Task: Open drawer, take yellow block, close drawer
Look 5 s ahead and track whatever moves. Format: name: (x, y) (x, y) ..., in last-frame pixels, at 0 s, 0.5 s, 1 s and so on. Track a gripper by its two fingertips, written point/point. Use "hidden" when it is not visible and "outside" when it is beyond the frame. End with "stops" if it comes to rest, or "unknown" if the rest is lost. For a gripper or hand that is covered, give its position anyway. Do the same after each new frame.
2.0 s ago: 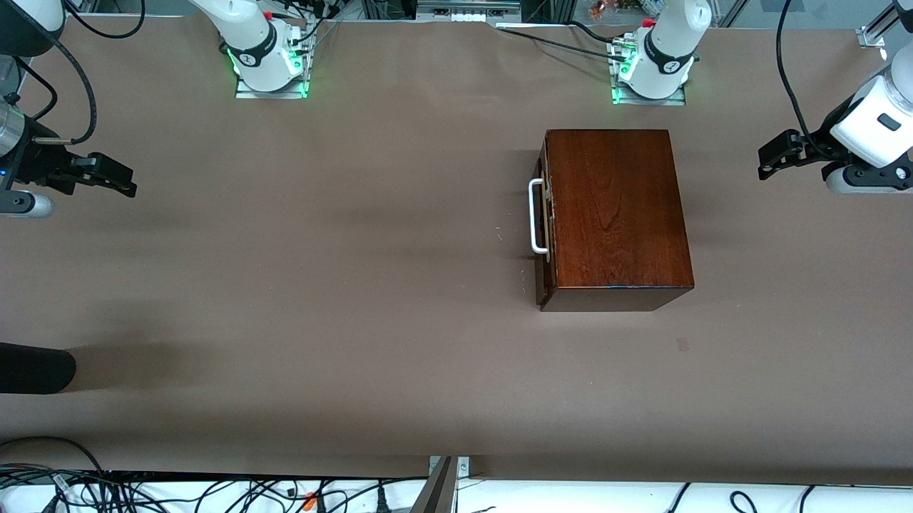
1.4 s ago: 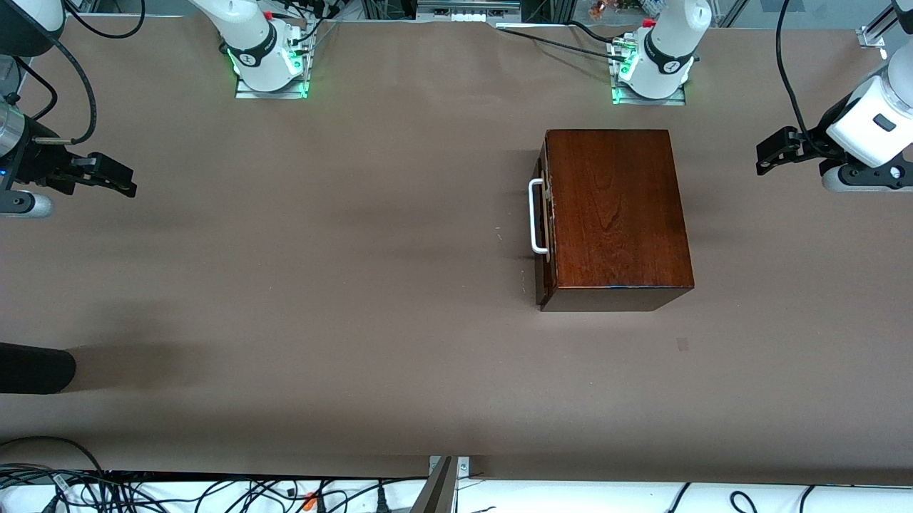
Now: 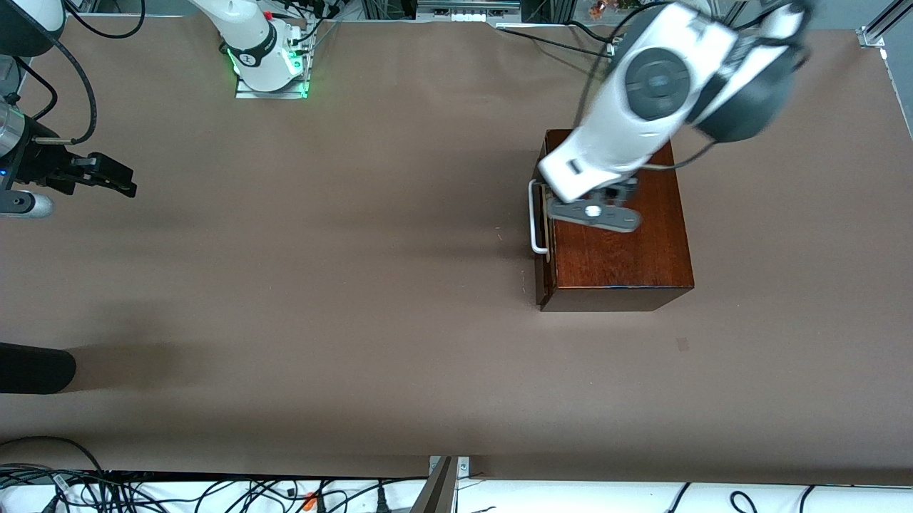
wooden drawer with white handle: (571, 217) (571, 217) (571, 217) (571, 217) (571, 217) (559, 217) (544, 217) (535, 217) (530, 217) stops
robot's left gripper: (546, 188)/(595, 198) (501, 192)/(545, 200) (490, 206)/(530, 211) (499, 209)/(539, 212) (496, 215)/(535, 215) (483, 217)/(522, 216) (462, 216)/(502, 216) (452, 217)/(492, 216) (445, 215)/(485, 215) (447, 209)/(486, 208) (464, 197)/(509, 194)

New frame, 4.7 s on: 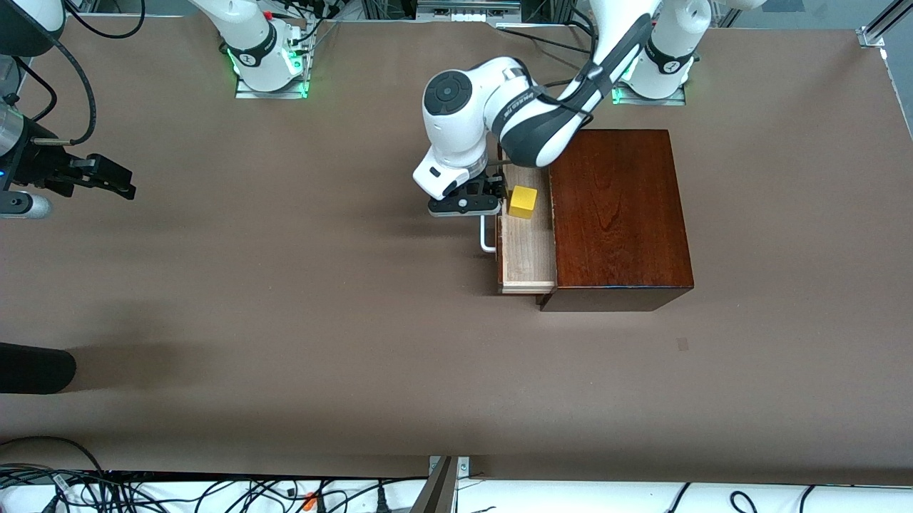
robot's left gripper: (452, 205)/(492, 203) (497, 192)/(546, 190) (623, 201)/(679, 209) (700, 198)/(760, 206) (745, 197)/(806, 199) (715, 183)/(775, 188) (724, 183)/(785, 189) stops
robot's right gripper: (73, 192)/(130, 194) (73, 192)/(130, 194) (95, 196)/(151, 197) (202, 186)/(253, 199) (315, 164)/(354, 192) (405, 156)/(422, 195) (474, 155)/(473, 197) (516, 175)/(507, 214) (524, 185)/(516, 222) (527, 188)/(520, 224) (524, 200)/(520, 221)

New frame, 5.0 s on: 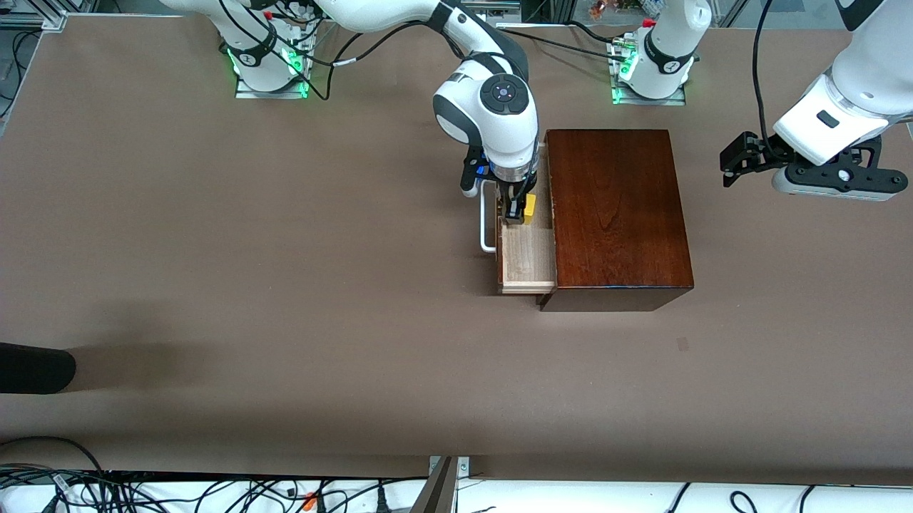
wooden drawer with white handle: (524, 217) (524, 217) (524, 217) (524, 217) (524, 217) (524, 217) (524, 217) (524, 217) (529, 217) (553, 217) (566, 217)
yellow block: (522, 207) (520, 200) (483, 191) (356, 217) (309, 239) (262, 262) (216, 285) (231, 293) (244, 299) stops
robot's left gripper: (727, 181)/(788, 187) (727, 180)/(788, 186) (727, 180)/(787, 186) (664, 150)/(717, 165) (556, 132)/(594, 163) (462, 144)/(476, 184) (464, 178)/(462, 217) (474, 194)/(469, 231) (481, 197)/(474, 234) (509, 203)/(502, 241) (520, 208)/(513, 247)
robot's right gripper: (524, 200)/(520, 221) (525, 192)/(521, 214) (482, 180)/(483, 205) (350, 204)/(366, 227) (213, 234)/(239, 248) (169, 267)/(195, 271) (204, 284)/(226, 283) (223, 294)/(244, 295) (232, 297)/(253, 298) (220, 299)/(256, 301) (199, 301)/(237, 302)

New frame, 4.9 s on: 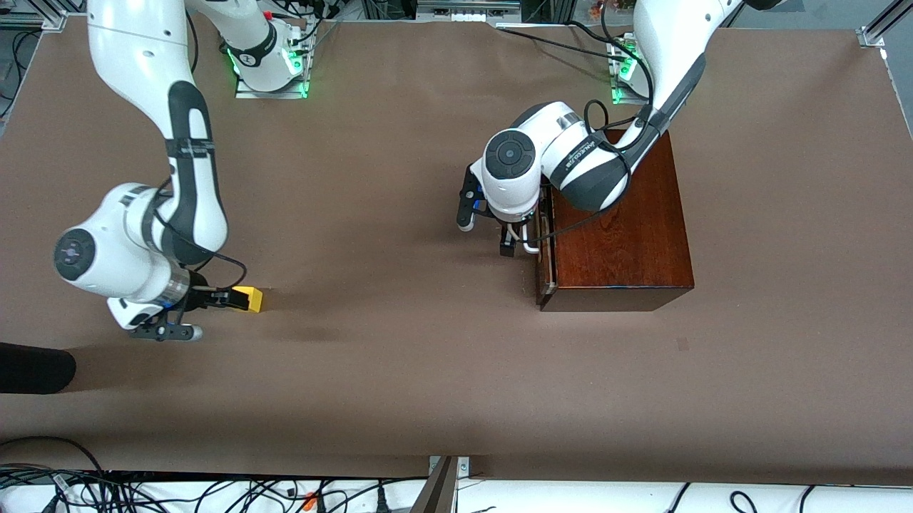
robot's left gripper: (518, 209)/(511, 247) (525, 210)/(519, 249) (527, 209)/(521, 248) (517, 189)/(524, 232) (568, 168)/(601, 207) (671, 181)/(723, 210) (751, 186)/(811, 195) (749, 200)/(807, 203) (749, 198)/(806, 201) stops
robot's right gripper: (207, 303)/(244, 305) (177, 278)/(215, 279) (138, 262)/(183, 260) (113, 226)/(166, 224) (85, 208)/(139, 206) (82, 199)/(135, 197) (69, 195)/(125, 193) stops

